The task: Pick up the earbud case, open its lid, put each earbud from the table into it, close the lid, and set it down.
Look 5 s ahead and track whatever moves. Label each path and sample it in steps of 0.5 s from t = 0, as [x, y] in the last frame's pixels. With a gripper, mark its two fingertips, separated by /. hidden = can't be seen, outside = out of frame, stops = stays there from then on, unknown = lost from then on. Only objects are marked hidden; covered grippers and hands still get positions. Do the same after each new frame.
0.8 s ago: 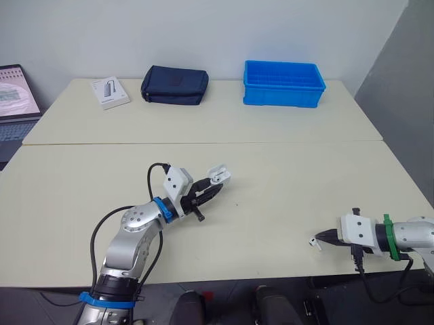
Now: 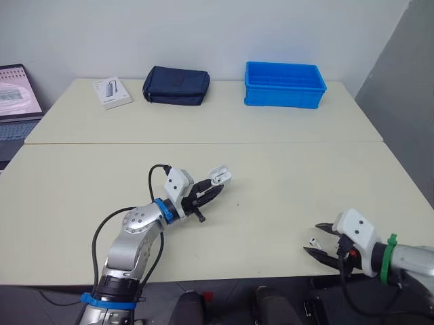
white earbud: [315, 243] [315, 241] [316, 238] [346, 247] [354, 249] [355, 248] [355, 248] [355, 248] [354, 248] [353, 247] [327, 223]
right gripper: [315, 225]/[303, 247] [313, 231]/[306, 244] [313, 232]/[310, 239] [340, 242]/[343, 251] [344, 240]/[352, 256] [344, 235]/[354, 257] [353, 238]/[357, 257] [355, 243]/[357, 255] [353, 242]/[354, 254] [351, 241]/[351, 253] [323, 218]/[323, 228]

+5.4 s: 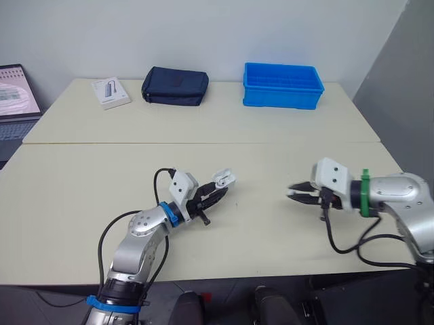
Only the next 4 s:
white earbud case: [224, 179] [232, 170] [236, 167] [238, 166] [239, 164] [259, 184] [269, 199] [267, 205] [260, 207]
white earbud: [293, 192] [244, 159] [241, 159] [243, 162] [244, 163] [265, 184] hidden hidden hidden
left gripper: [220, 183]/[229, 188] [228, 174]/[237, 179] [232, 169]/[241, 176] [233, 168]/[243, 175] [234, 168]/[243, 174] [253, 185]/[259, 195] [263, 196]/[268, 208] [262, 201]/[267, 212] [256, 204]/[261, 211]
right gripper: [288, 188]/[287, 196] [243, 153]/[238, 161] [240, 153]/[236, 160] [244, 156]/[239, 166] [256, 156]/[245, 174] [285, 158]/[280, 167] [276, 178]/[276, 180] [275, 181]/[275, 183] [282, 188]/[282, 190]

